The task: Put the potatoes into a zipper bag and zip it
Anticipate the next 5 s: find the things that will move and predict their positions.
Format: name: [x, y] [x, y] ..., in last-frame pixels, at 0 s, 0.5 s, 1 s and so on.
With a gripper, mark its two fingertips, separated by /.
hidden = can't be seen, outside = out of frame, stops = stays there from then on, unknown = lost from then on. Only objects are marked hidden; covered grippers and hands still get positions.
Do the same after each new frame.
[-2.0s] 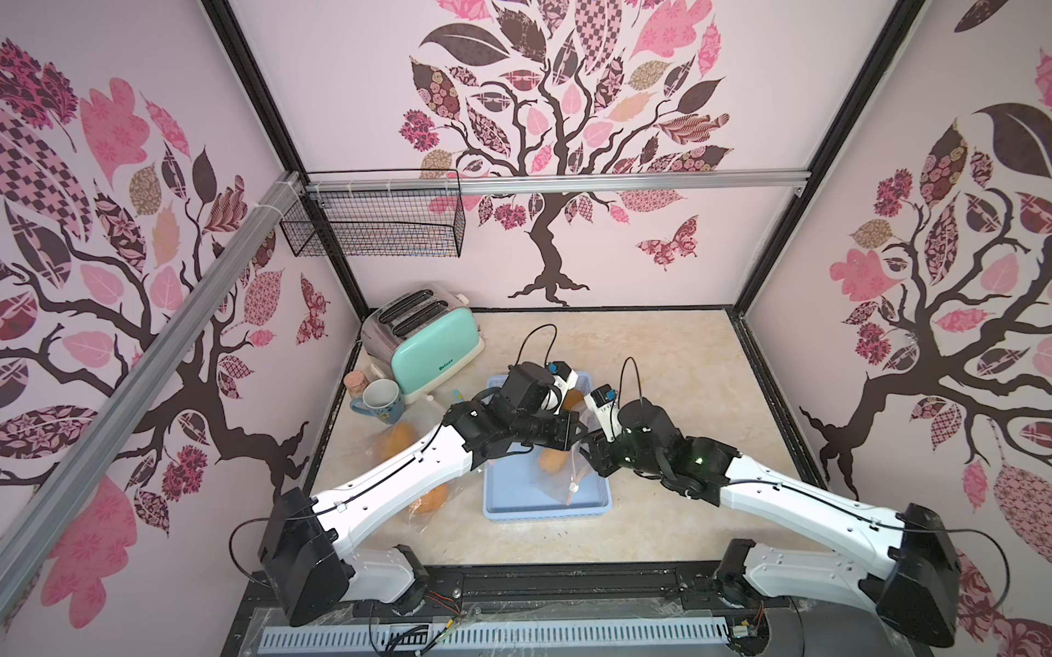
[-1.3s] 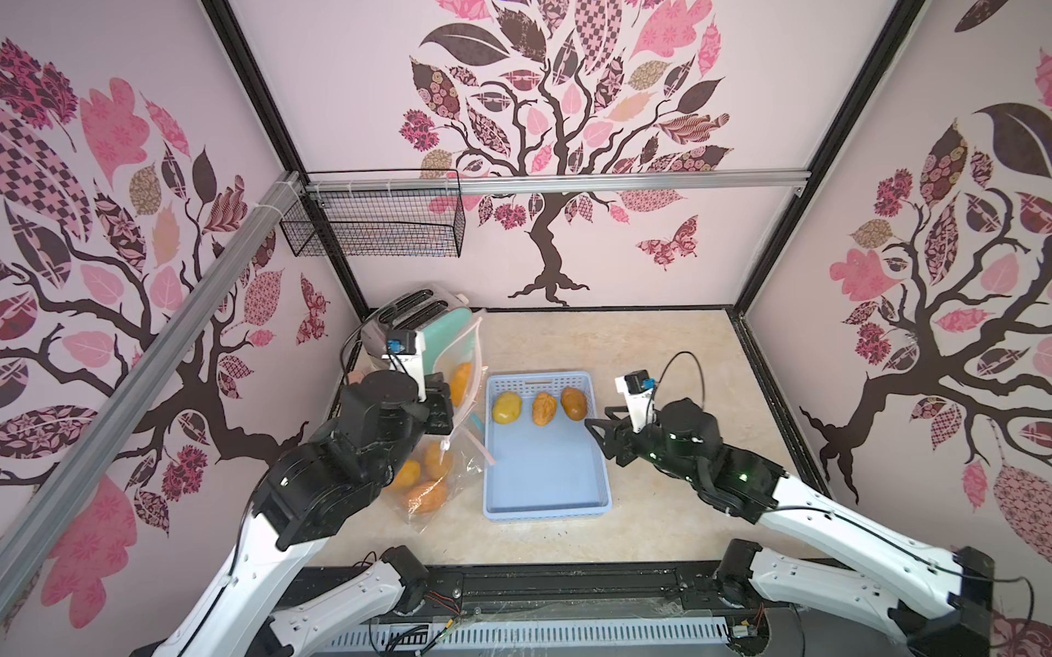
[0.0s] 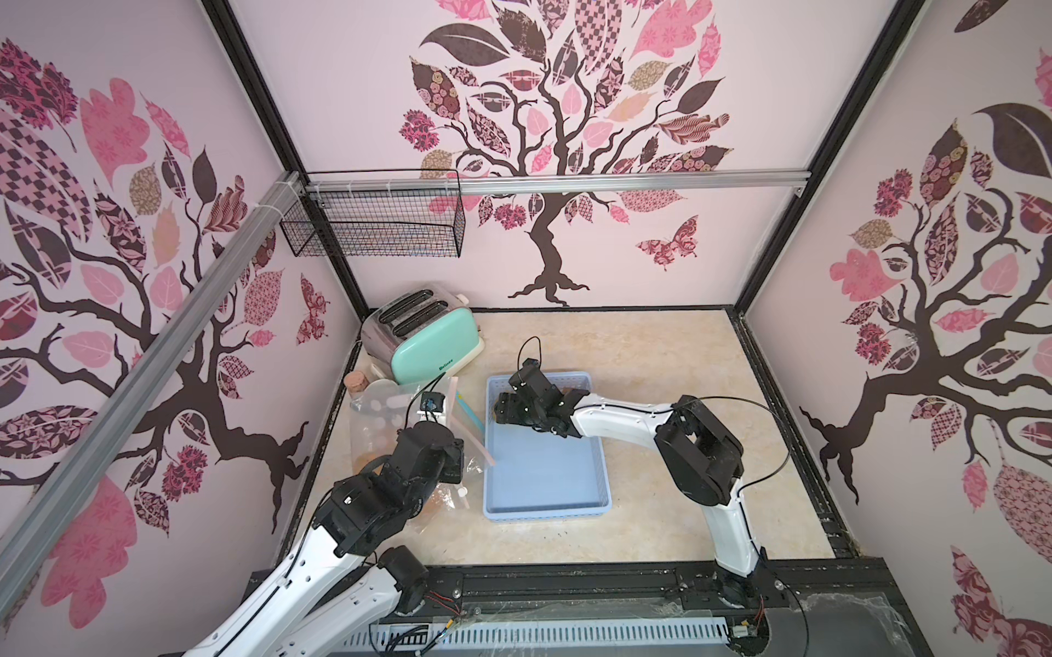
clear zipper bag: [404, 424] [406, 424] [410, 426] [417, 431] [428, 437] [433, 440] [436, 442] [438, 443] [448, 450] [505, 443] [562, 447]
orange potato: hidden hidden hidden hidden hidden hidden hidden hidden hidden [528, 471] [558, 478]
yellow potato: hidden hidden hidden [517, 410] [520, 420] [518, 419] [519, 414] hidden [521, 406] [566, 398] [597, 398]
robot's left gripper: [451, 436]/[451, 436] [454, 438]/[455, 438] [458, 440]/[459, 440] [459, 440]/[460, 440] [470, 441]/[470, 442] [470, 442]/[470, 442] [473, 445]/[473, 445] [473, 445]/[474, 445] [474, 446]/[474, 446] [531, 424]/[532, 424] [568, 424]/[569, 424]
robot's right gripper: [493, 406]/[520, 408] [490, 406]/[518, 408] [492, 405]/[515, 404] [514, 410]/[533, 407] [523, 405]/[544, 399] [504, 418]/[530, 413] [504, 420]/[529, 415] [500, 415]/[520, 411] [508, 420]/[525, 415] [553, 404]/[570, 396] [601, 405]/[619, 395]

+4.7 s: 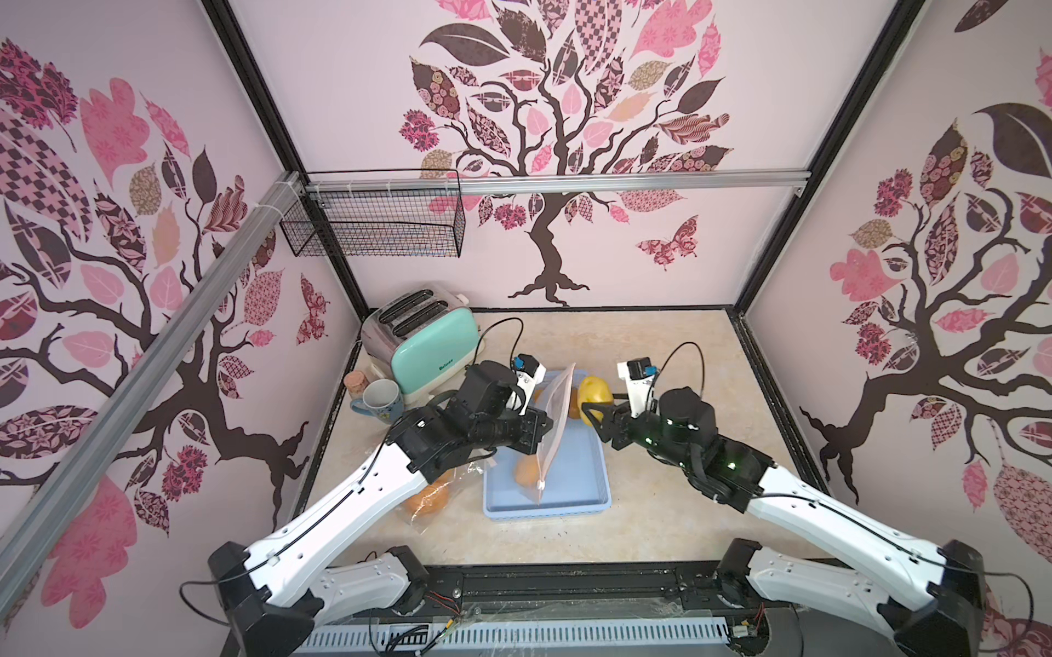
clear zipper bag: [539, 435] [577, 455] [584, 457] [582, 457] [580, 457] [579, 457] [579, 457] [580, 454] [575, 448] [548, 435] [450, 427]
orange potato: [528, 471] [579, 483] [577, 478] [575, 476] [573, 477] [571, 478] [569, 478] [568, 478] [566, 481] [546, 482] [441, 479]
yellow potato: [593, 396] [600, 399] [593, 404] [595, 414] [593, 420] [591, 425] [588, 427] [581, 441] [573, 456] [549, 461] [457, 464]
robot's left gripper: [551, 424]/[551, 424] [579, 432]/[580, 433] [592, 442]/[593, 442] [586, 435]/[586, 435] [581, 437]/[581, 437] [579, 437]/[580, 437] [580, 438]/[581, 438] [585, 437]/[586, 437] [585, 438]/[586, 438] [555, 416]/[556, 416] [448, 383]/[449, 383]
robot's right gripper: [583, 405]/[601, 396] [591, 409]/[608, 398] [583, 417]/[600, 407] [588, 426]/[606, 416] [584, 437]/[605, 425] [582, 440]/[604, 428] [580, 441]/[599, 431] [576, 431]/[598, 424] [575, 436]/[600, 427] [589, 428]/[609, 414] [575, 433]/[597, 421]

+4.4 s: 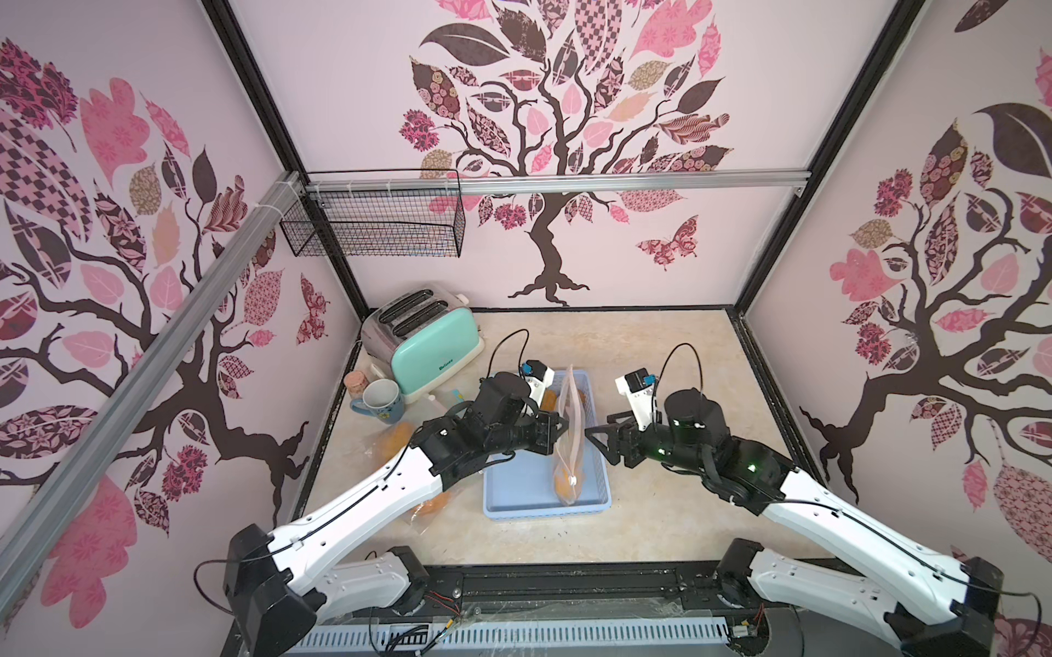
clear zipper bag: [567, 437] [469, 429] [417, 433] [433, 447] [445, 447] [448, 447] [450, 447] [450, 452] [478, 443] [540, 422] [554, 434]
orange potato: [567, 483] [462, 480] [407, 486] [421, 499] [425, 501] [427, 501] [429, 501] [430, 500] [464, 482] [537, 449] [544, 453]
yellow potato: [567, 460] [476, 463] [429, 475] [443, 492] [447, 497] [449, 499] [450, 499] [452, 499] [454, 499] hidden hidden
golden-orange potato: [546, 404] [546, 404] [546, 404] [546, 404] hidden [542, 411] [552, 419] [561, 426] [574, 421] [593, 402] [579, 397]
robot's left gripper: [567, 425]/[567, 425] [471, 380]/[472, 380] [419, 414]/[420, 414] [437, 429]/[438, 429] [444, 433]/[445, 433] [446, 435]/[447, 435] [448, 435]/[448, 435] [449, 436]/[450, 436] [487, 395]/[487, 396] [541, 412]/[541, 412] [568, 423]/[569, 423]
robot's right gripper: [586, 431]/[606, 418] [579, 431]/[601, 418] [551, 422]/[574, 412] [532, 406]/[558, 397] [529, 402]/[555, 392] [528, 406]/[548, 398] [533, 418]/[550, 411] [554, 431]/[568, 422] [561, 428]/[573, 419] [585, 408]/[598, 400] [573, 405]/[585, 396]

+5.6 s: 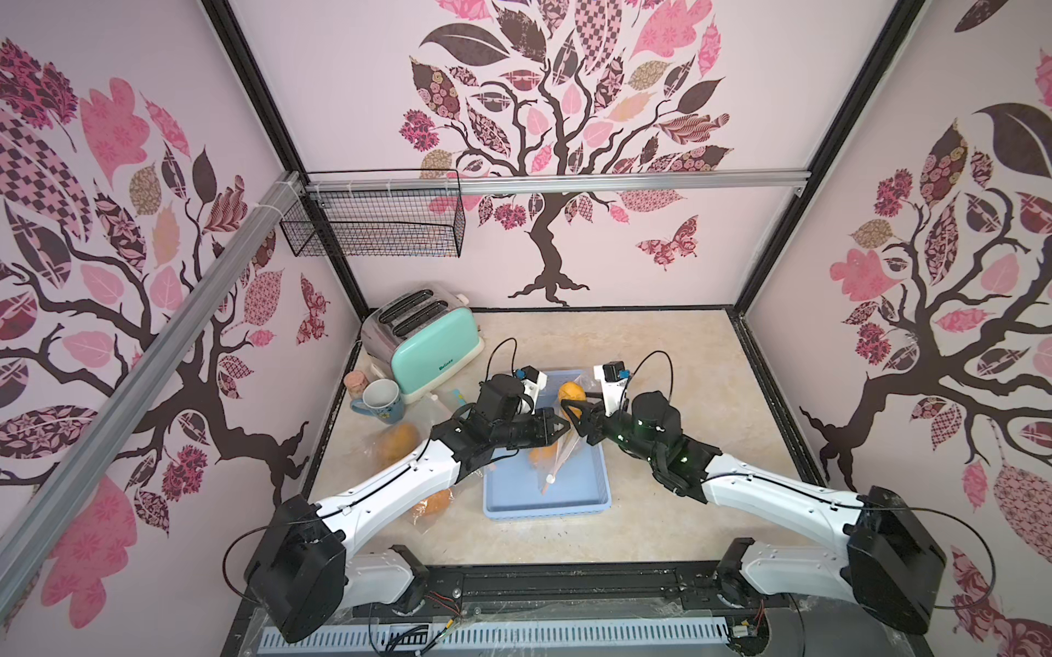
clear zipper bag: [556, 439] [556, 435] [552, 435] [551, 433] [545, 425] [488, 401] [414, 434] [403, 447] stops
orange potato: [542, 452] [541, 455] [538, 456] [537, 459] [536, 461] [484, 441] [413, 481] [401, 501] stops
yellow potato: hidden [562, 435] [556, 438] [550, 442] [545, 430] [492, 393] [430, 466] [418, 491] stops
golden-orange potato: [570, 397] [570, 407] [566, 411] [559, 418] [543, 435] [486, 421] [423, 474] [413, 494] stops
robot's left gripper: [569, 426]/[569, 426] [561, 420]/[561, 420] [553, 419]/[553, 419] [547, 416]/[548, 416] [541, 413]/[542, 413] [484, 383]/[485, 383] [399, 406]/[400, 406] [400, 428]/[401, 428] stops
robot's right gripper: [564, 402]/[577, 395] [564, 415]/[578, 407] [550, 420]/[570, 410] [548, 427]/[572, 413] [549, 426]/[570, 409] [566, 418]/[588, 401] [543, 410]/[570, 397] [545, 406]/[574, 392] [547, 405]/[576, 390] [546, 408]/[575, 394] [541, 412]/[565, 398]

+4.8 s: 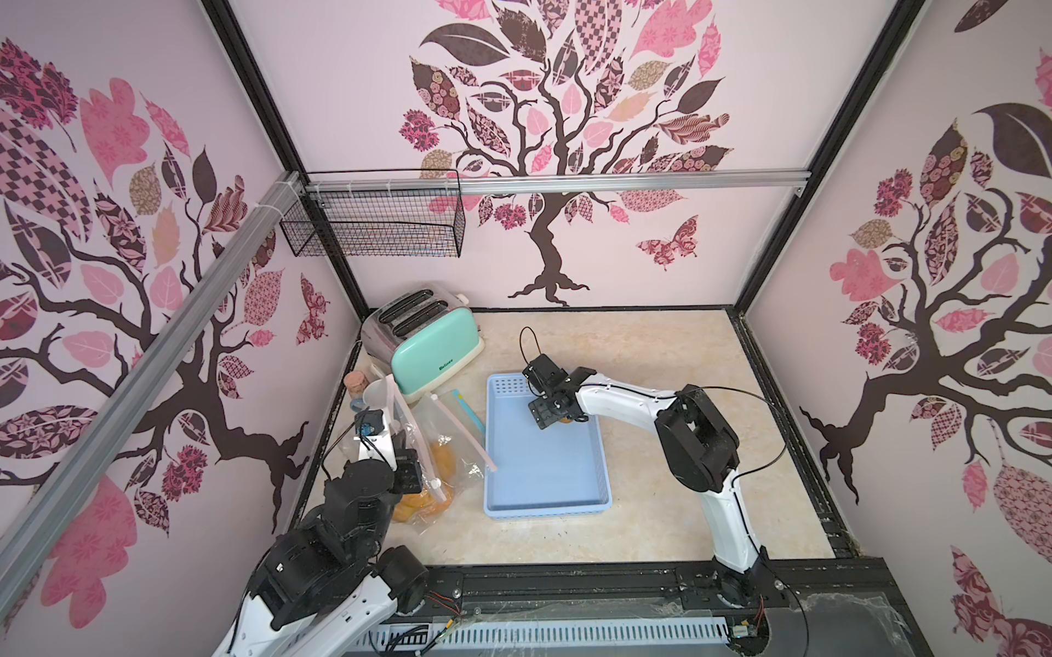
clear zipper bag: [406, 450] [406, 450] [461, 431] [528, 426] [549, 439] [556, 449] [558, 449] [556, 443] [554, 440] [551, 435] [542, 437]
orange potato: [404, 506] [404, 506] [463, 481] [525, 467] [547, 470] [559, 474] [565, 474] [567, 471] [565, 465] [561, 463] [547, 468]
yellow potato: [421, 496] [421, 496] [469, 447] [532, 422] [547, 442] [546, 452] [550, 451] [554, 450] [549, 445] stops
golden-orange potato: [414, 499] [414, 499] [460, 467] [518, 451] [536, 460] [539, 466] [541, 466] [542, 466] [539, 466] [536, 465] [528, 466]
brown potato: [562, 409] [561, 414] [570, 416] [590, 406] [584, 397] [565, 391] [561, 395] [561, 406] [557, 416] [556, 417] [542, 452]
robot's left gripper: [405, 433]/[406, 433] [406, 433]/[406, 433] [444, 406]/[445, 406] [532, 407]/[532, 407] [559, 420]/[559, 420] [558, 428]/[559, 428] [556, 428]/[557, 428] [552, 428]/[553, 428] [545, 422]/[545, 422] [544, 417]/[545, 417] [544, 413]/[544, 413]
robot's right gripper: [540, 412]/[567, 396] [541, 414]/[562, 401] [549, 416]/[570, 405] [586, 408]/[608, 398] [574, 405]/[594, 395] [551, 391]/[570, 386] [553, 404]/[572, 398] [551, 410]/[570, 401] [547, 420]/[567, 408] [547, 420]/[570, 402] [547, 426]/[563, 408]

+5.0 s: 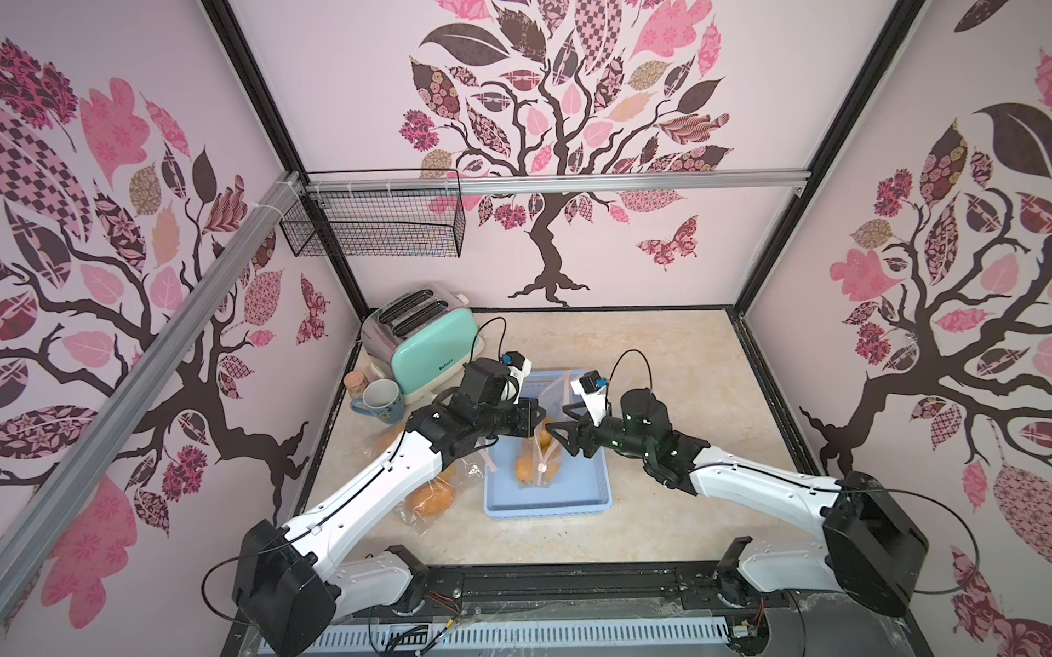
clear zipper bag: [542, 437] [533, 455] [528, 463] [525, 465] [537, 451] [547, 435] stops
orange potato: [547, 468] [527, 485] [520, 491] [521, 491] [526, 475] [530, 458] stops
yellow potato: [542, 443] [540, 456] [538, 463] [537, 464] [549, 454] [561, 445] stops
brown potato: [542, 452] [533, 458] [529, 461] [529, 463] [538, 450] [548, 435] stops
robot's left gripper: [544, 413]/[544, 413] [527, 434]/[528, 434] [519, 453]/[520, 454] [522, 455]/[522, 456] [512, 452]/[526, 459] [495, 439]/[520, 457] [483, 432]/[505, 453] [498, 441]/[503, 445] [498, 445]/[498, 446] stops
robot's right gripper: [547, 426]/[563, 408] [581, 421]/[598, 396] [565, 452]/[574, 412] [552, 434]/[554, 394] [554, 420]/[554, 416] [589, 395]/[589, 395] [589, 399]/[589, 398] [589, 400]/[589, 399] [589, 400]/[589, 399] [590, 397]/[590, 397] [589, 406]/[600, 381]

